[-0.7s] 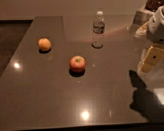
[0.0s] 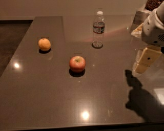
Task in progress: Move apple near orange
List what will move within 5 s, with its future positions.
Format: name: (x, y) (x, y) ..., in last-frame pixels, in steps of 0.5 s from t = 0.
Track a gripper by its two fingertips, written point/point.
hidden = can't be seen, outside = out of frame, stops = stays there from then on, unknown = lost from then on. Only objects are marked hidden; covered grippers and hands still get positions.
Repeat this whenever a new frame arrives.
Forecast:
red apple: (77, 64) (77, 64) (77, 64) (77, 64) (77, 64) (77, 63) (76, 62) (73, 59) (65, 54) (59, 53) (55, 52)
robot gripper: (136, 75)/(132, 35) (120, 76)/(119, 38) (105, 76)/(106, 41) (91, 77)/(94, 44) (81, 80)/(85, 49) (78, 76)/(82, 52) (75, 72)/(79, 54) (70, 67)/(74, 54) (61, 61)/(66, 49) (55, 59)/(59, 47) (50, 58)/(56, 46)

